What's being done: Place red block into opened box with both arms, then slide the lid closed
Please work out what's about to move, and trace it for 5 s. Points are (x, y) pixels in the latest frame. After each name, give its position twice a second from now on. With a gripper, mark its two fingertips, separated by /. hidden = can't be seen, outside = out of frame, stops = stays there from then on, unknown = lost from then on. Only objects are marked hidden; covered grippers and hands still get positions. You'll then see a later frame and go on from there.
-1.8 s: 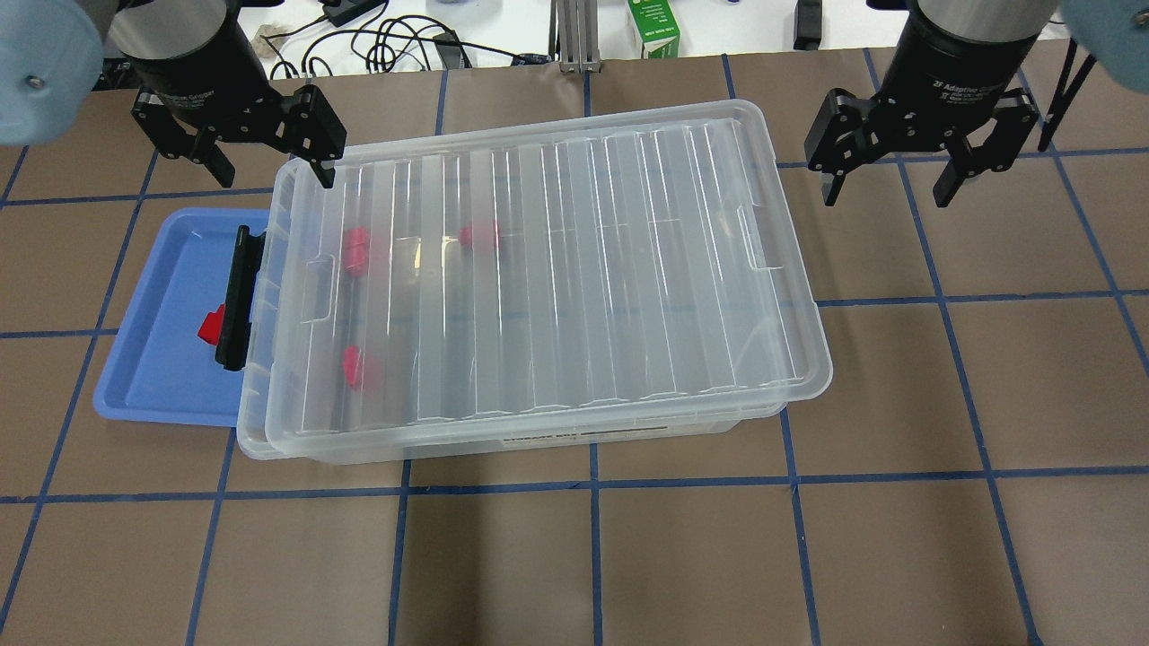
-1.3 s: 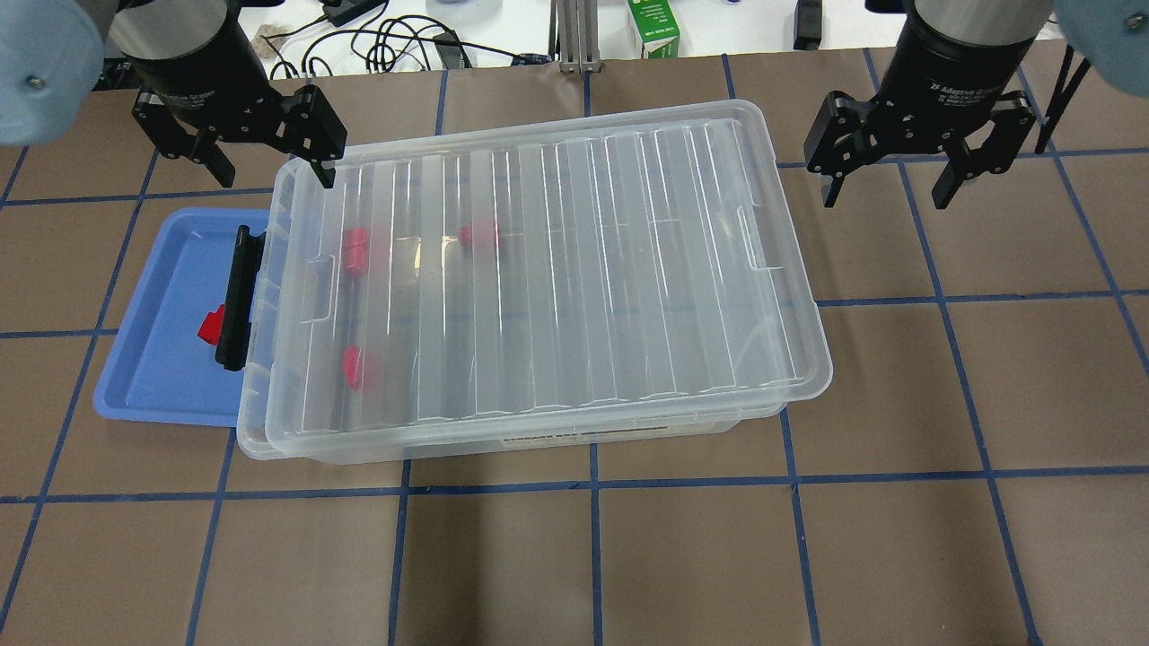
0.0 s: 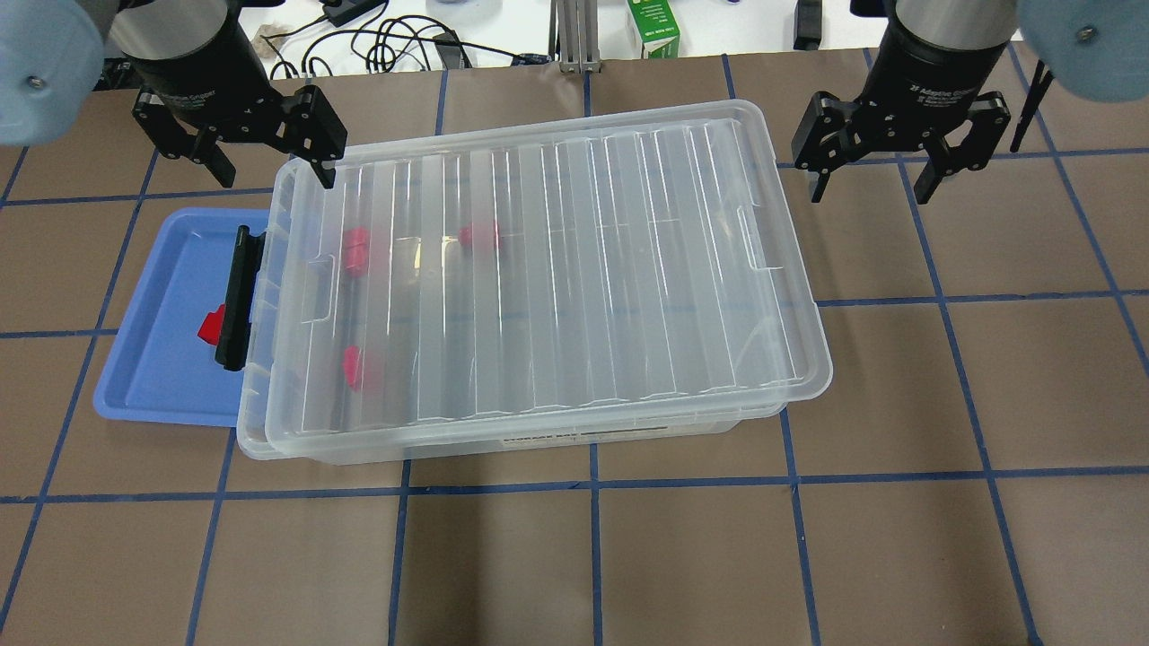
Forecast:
clear plastic lid: (540, 273) (540, 273) (540, 273) (540, 273) (540, 273) (549, 271) (566, 269) (593, 266) (622, 263) (647, 261) (676, 259)
robot's right gripper: (819, 197)/(916, 198) (795, 197)/(882, 198) (767, 200)/(845, 203) (762, 201)/(837, 204) (765, 203)/(839, 205) (772, 205)/(846, 207) (793, 203)/(868, 204) (819, 199)/(894, 201) (846, 196)/(923, 194) (872, 192)/(949, 191) (901, 192)/(979, 190)

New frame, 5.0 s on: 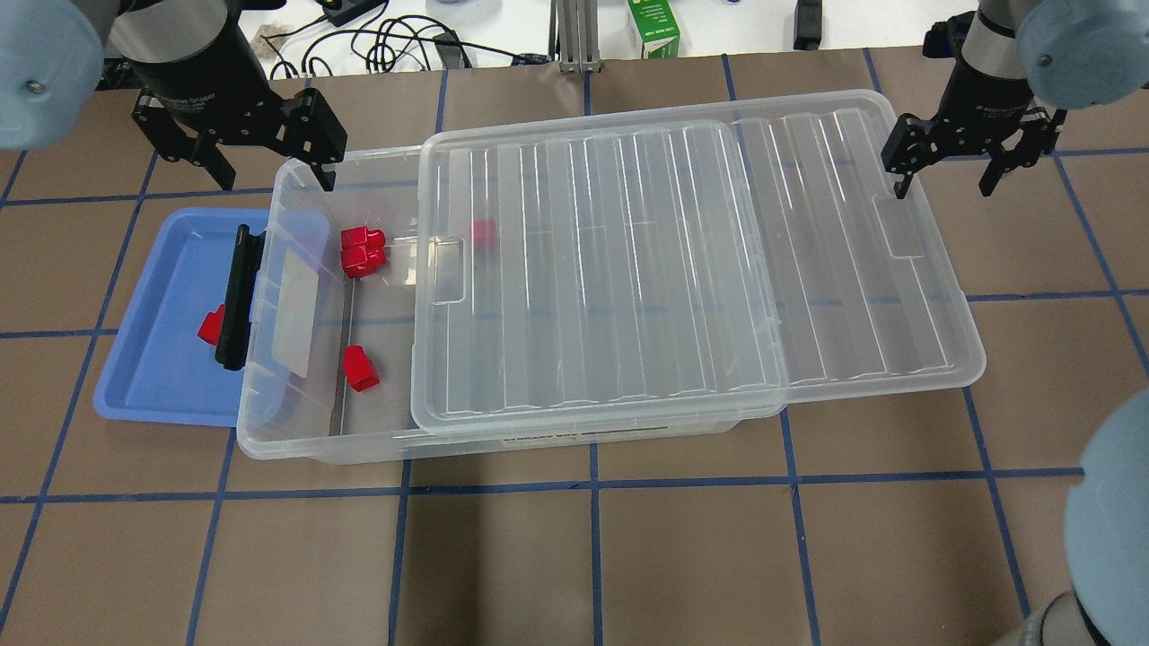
red block: (214, 327) (214, 327) (214, 327) (214, 327) (214, 327) (214, 327) (214, 327) (199, 313) (153, 272) (178, 236) (263, 245)
robot's left gripper: (235, 183)/(327, 183) (212, 180)/(304, 183) (85, 205)/(171, 208) (28, 277)/(99, 280) (88, 308)/(145, 315) (154, 308)/(202, 312) (190, 316)/(234, 322) (205, 318)/(226, 321) (153, 273)/(172, 275) (151, 216)/(174, 217) (265, 241)/(291, 240)
robot's right gripper: (903, 192)/(981, 190) (917, 195)/(997, 190) (921, 193)/(1000, 187) (921, 180)/(1002, 175) (943, 150)/(1032, 144) (967, 148)/(1065, 142) (971, 158)/(1071, 152) (977, 159)/(1079, 153) (959, 161)/(1059, 158) (942, 163)/(1041, 162) (940, 170)/(1038, 168)

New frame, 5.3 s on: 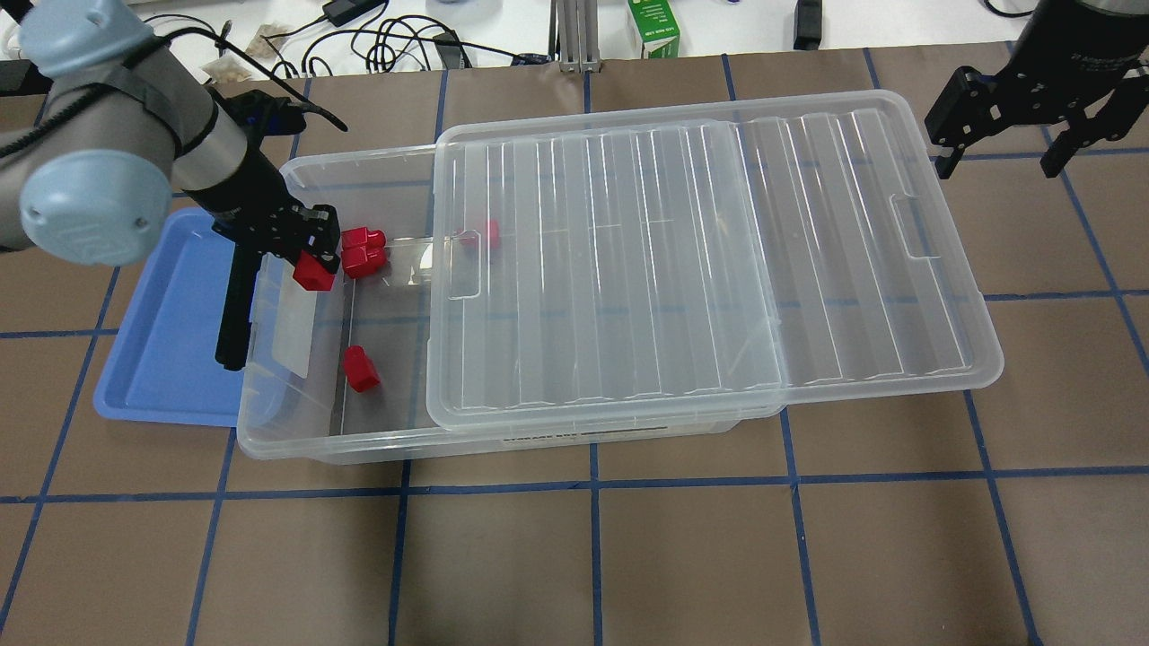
red block: (314, 269) (356, 303) (377, 314) (385, 320) (392, 325) (404, 332) stops
robot's left gripper: (311, 268)/(336, 268) (351, 302)/(374, 303) (371, 310)/(394, 311) (379, 319)/(402, 318) (377, 320)/(406, 319) (355, 293)/(403, 293) (304, 236)/(367, 237) (275, 194)/(356, 202) (269, 191)/(353, 201) stops
robot's right gripper: (944, 172)/(1042, 171) (943, 173)/(1040, 172) (942, 173)/(1039, 172) (942, 174)/(1038, 173) (948, 171)/(1045, 170) (949, 173)/(1041, 171) (976, 175)/(1060, 170) (967, 184)/(1045, 178) (956, 204)/(1031, 199) (948, 210)/(1022, 206) (942, 209)/(1016, 204)

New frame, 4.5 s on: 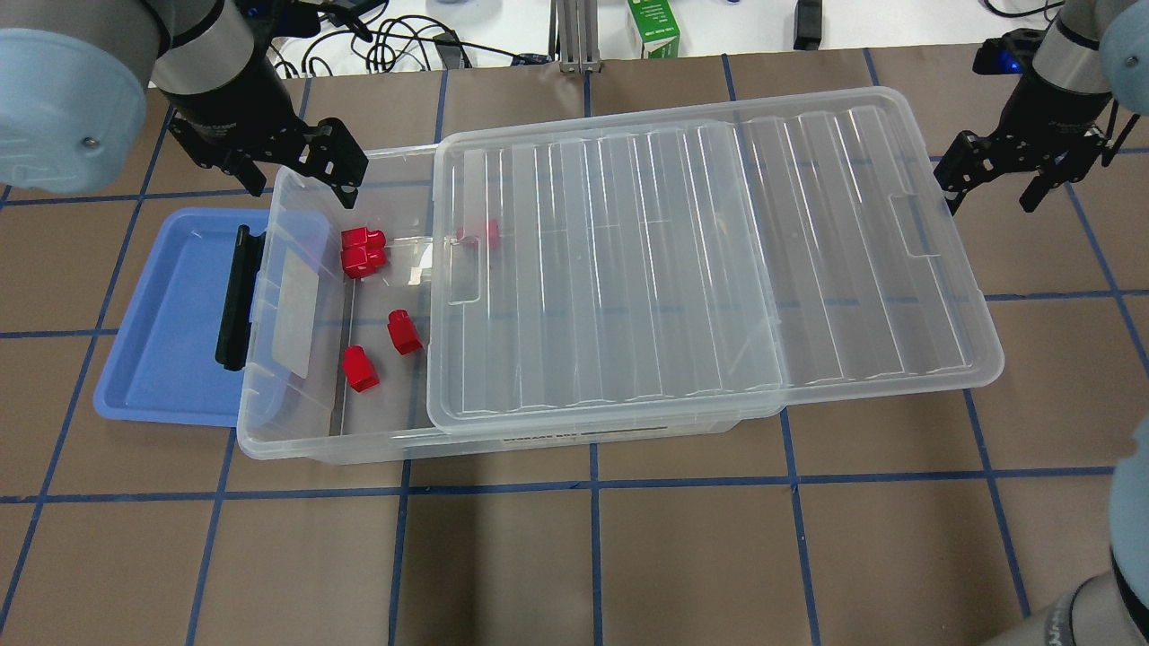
clear plastic lid: (693, 258) (681, 259) (669, 260) (641, 261) (606, 264) (562, 270) (542, 273) stops
robot's right gripper: (948, 210)/(1022, 206) (942, 209)/(1016, 204) (923, 206)/(996, 203) (894, 205)/(967, 203) (857, 207)/(929, 205) (810, 211)/(883, 211) (792, 214)/(864, 215) (803, 182)/(879, 183) (832, 165)/(924, 169) (802, 198)/(899, 205) (806, 217)/(905, 225)

